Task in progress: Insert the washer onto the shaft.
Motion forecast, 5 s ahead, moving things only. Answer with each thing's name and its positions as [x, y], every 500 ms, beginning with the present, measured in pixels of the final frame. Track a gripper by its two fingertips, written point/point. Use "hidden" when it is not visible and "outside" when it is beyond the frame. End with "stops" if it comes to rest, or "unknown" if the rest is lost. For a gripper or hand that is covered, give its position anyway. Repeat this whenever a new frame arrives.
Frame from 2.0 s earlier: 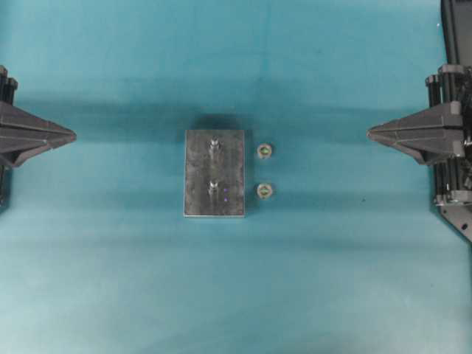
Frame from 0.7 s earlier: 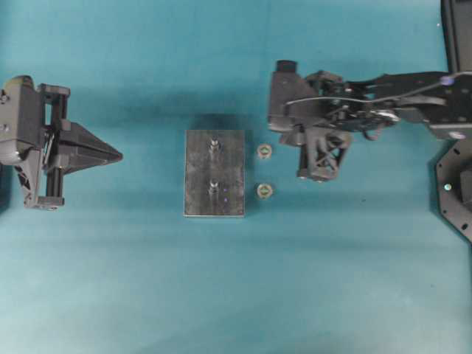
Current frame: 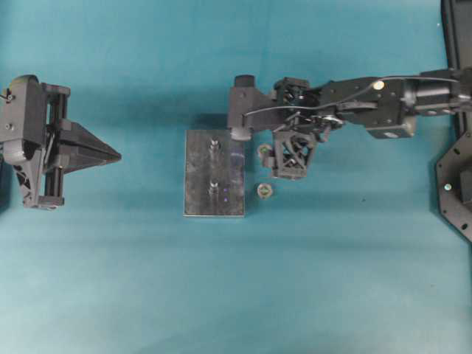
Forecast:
metal washer: [265, 150] [265, 150] [265, 150] [265, 150] [247, 148] [228, 145] [216, 144] stops
robot's left gripper: [117, 150]/[117, 153] [115, 150]/[115, 152] [113, 152]/[112, 154] [112, 151]/[112, 153] [112, 151]/[112, 153] [107, 149]/[107, 151] [104, 148]/[104, 150] [104, 149]/[103, 151] [103, 150]/[103, 152] [99, 150]/[99, 152] [99, 150]/[99, 152]
robot's right gripper: [267, 160]/[269, 121] [265, 160]/[267, 124] [267, 164]/[268, 136] [269, 157]/[269, 143] [242, 137]/[243, 122] [223, 132]/[223, 116] [221, 143]/[220, 128] [217, 145]/[216, 130] [220, 151]/[219, 128] [220, 167]/[219, 133] [216, 152]/[217, 126]

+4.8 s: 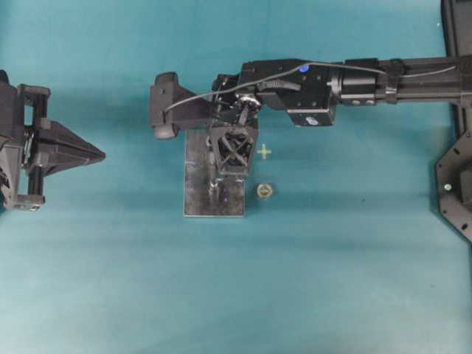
metal washer: [265, 190] [265, 190] [265, 190] [265, 190] [265, 190] [265, 190] [263, 189] [248, 184] [224, 179] [215, 183] [214, 184]
robot's right gripper: [219, 166]/[219, 136] [216, 146]/[217, 121] [237, 172]/[237, 146] [264, 194]/[262, 161] [267, 203]/[265, 168] [267, 207]/[265, 174] [271, 199]/[270, 185] [250, 183]/[249, 167] [224, 182]/[222, 165] [217, 187]/[215, 171] [218, 189]/[215, 173]

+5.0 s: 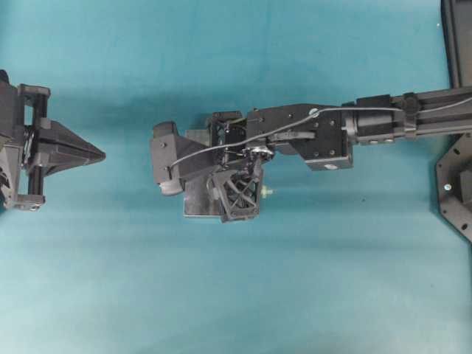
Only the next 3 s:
robot's left gripper: [99, 150]/[99, 152] [99, 150]/[99, 152] [99, 150]/[99, 152] [98, 149]/[98, 151] [95, 148]/[95, 150] [87, 145]/[87, 147] unknown
robot's right gripper: [218, 189]/[215, 173] [225, 202]/[219, 165] [217, 198]/[213, 166] [220, 197]/[216, 170] [224, 191]/[221, 163] [228, 162]/[229, 135] unknown

